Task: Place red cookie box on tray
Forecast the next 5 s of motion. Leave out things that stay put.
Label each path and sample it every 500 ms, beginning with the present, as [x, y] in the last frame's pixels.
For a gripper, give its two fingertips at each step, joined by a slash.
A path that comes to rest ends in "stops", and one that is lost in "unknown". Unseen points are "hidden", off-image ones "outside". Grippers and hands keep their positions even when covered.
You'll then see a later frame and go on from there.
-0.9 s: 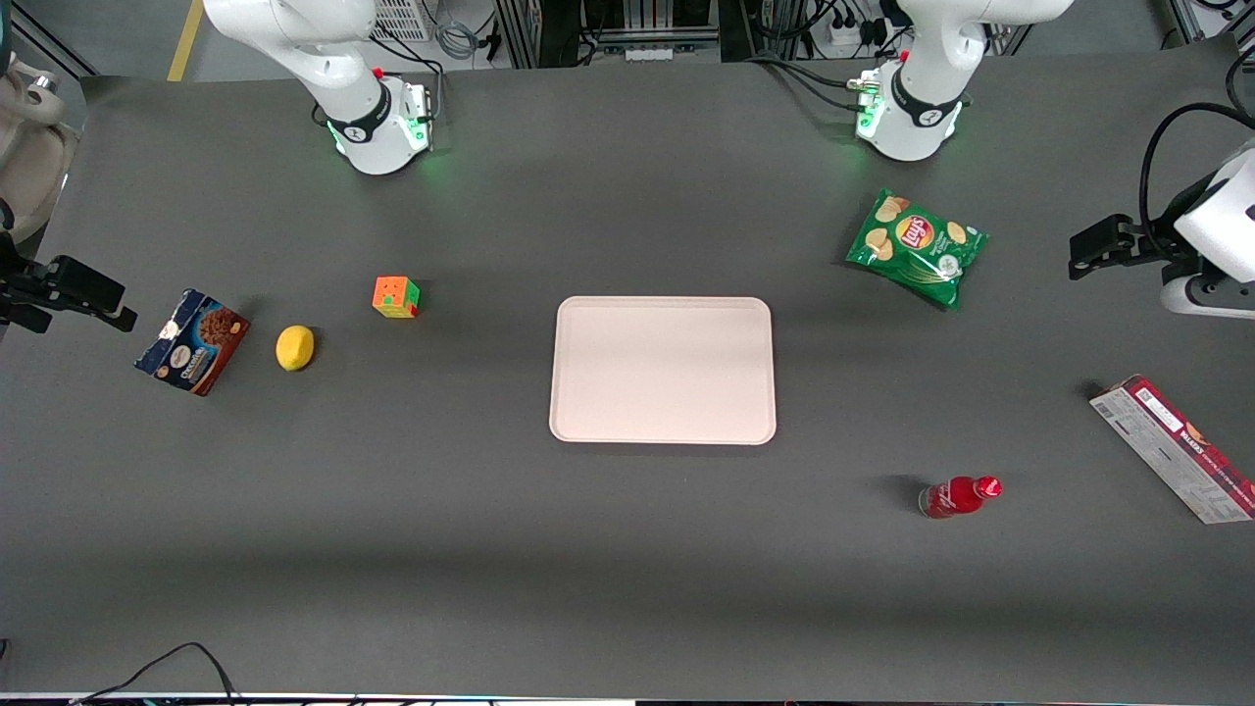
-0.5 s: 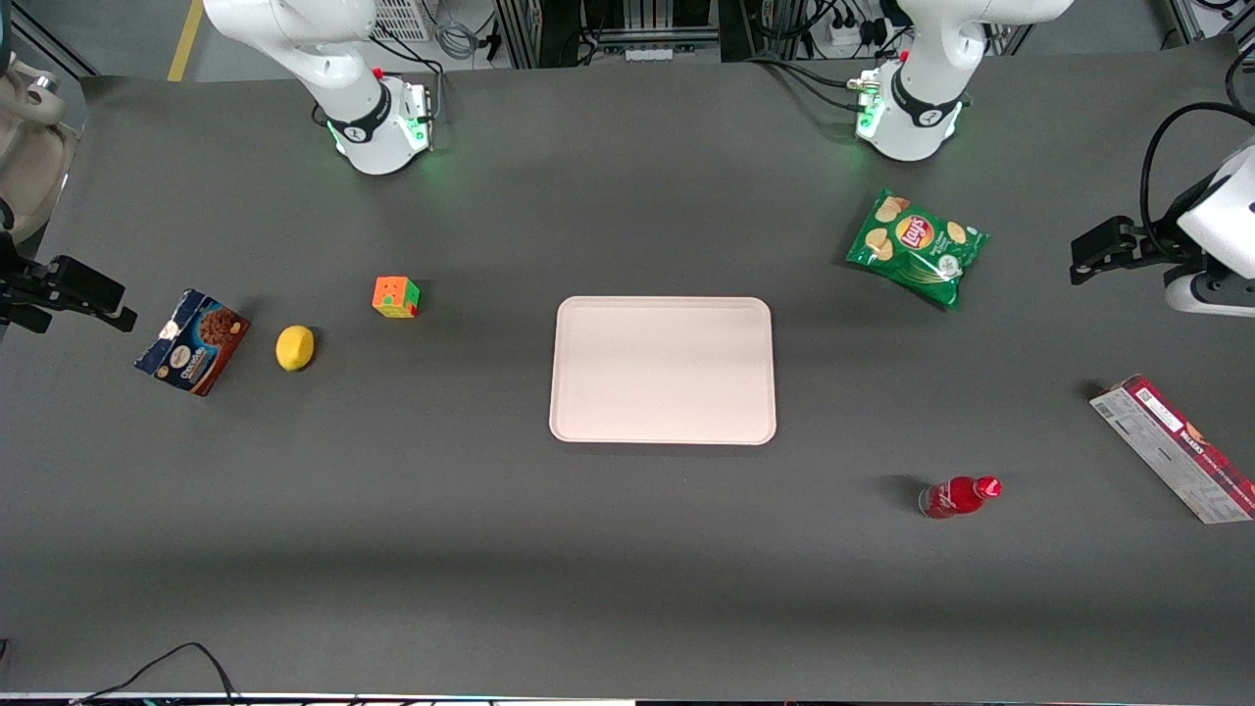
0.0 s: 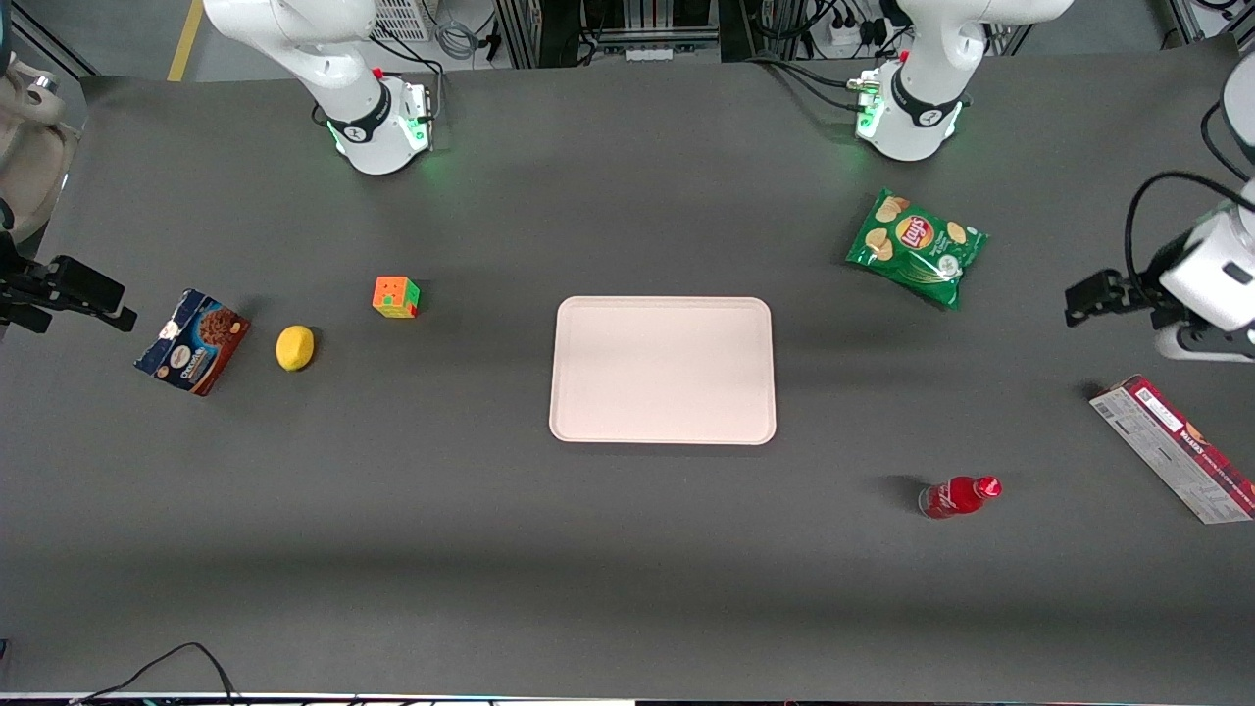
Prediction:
red cookie box: [1175, 451] [1175, 451] [1175, 451] [1175, 451] [1175, 451] [1175, 451] [1175, 452] [1164, 443] [1078, 418] [950, 388] [821, 359]
gripper: [1073, 322]/[1151, 324] [1138, 379]/[1210, 368] [1161, 413]/[1221, 397] [1174, 440]/[1231, 426] [1160, 449]/[1214, 434] [1151, 449]/[1203, 437] [1156, 451]/[1179, 446] [1155, 445]/[1173, 442] [1102, 415]/[1120, 418] [1000, 378]/[1023, 384] [807, 346]/[828, 346]

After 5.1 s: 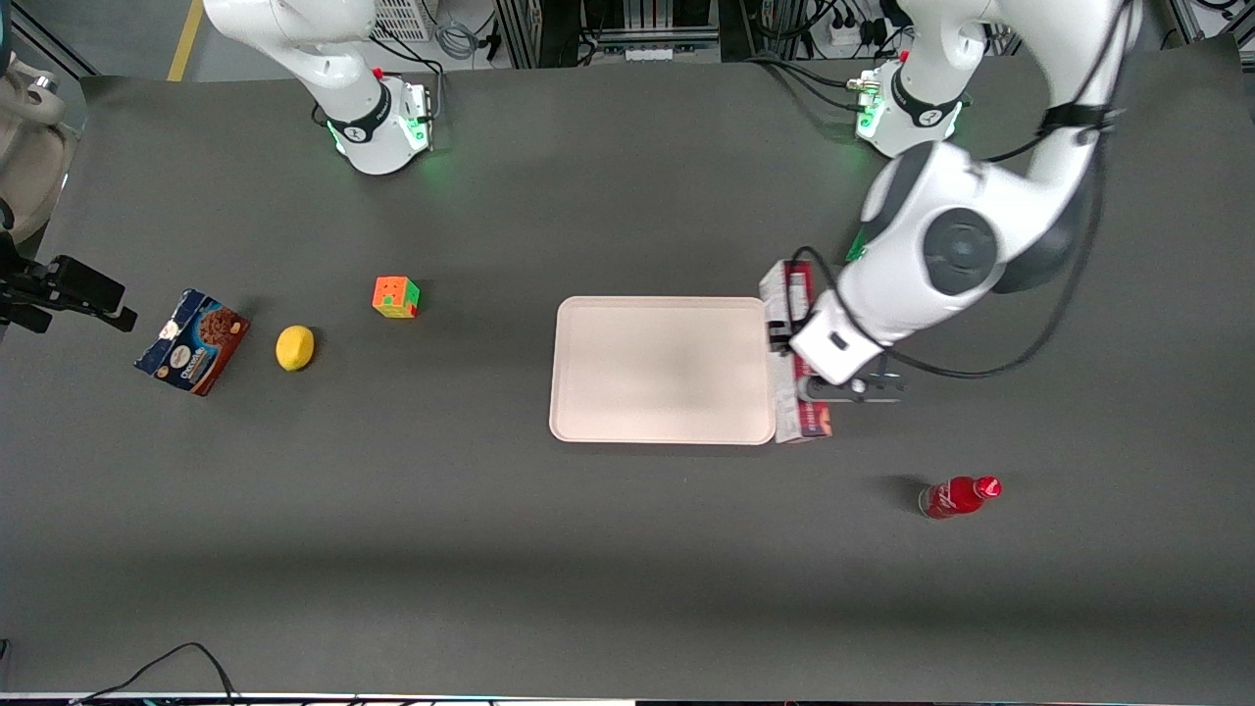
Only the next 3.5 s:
red cookie box: [794, 353] [767, 351] [753, 352] stops
gripper: [781, 349]/[802, 349] [748, 346]/[767, 347] [737, 344]/[755, 344] [734, 348]/[752, 348] [722, 350]/[767, 350] [730, 356]/[785, 356] [850, 377]/[912, 380] [1003, 328]/[1076, 330]

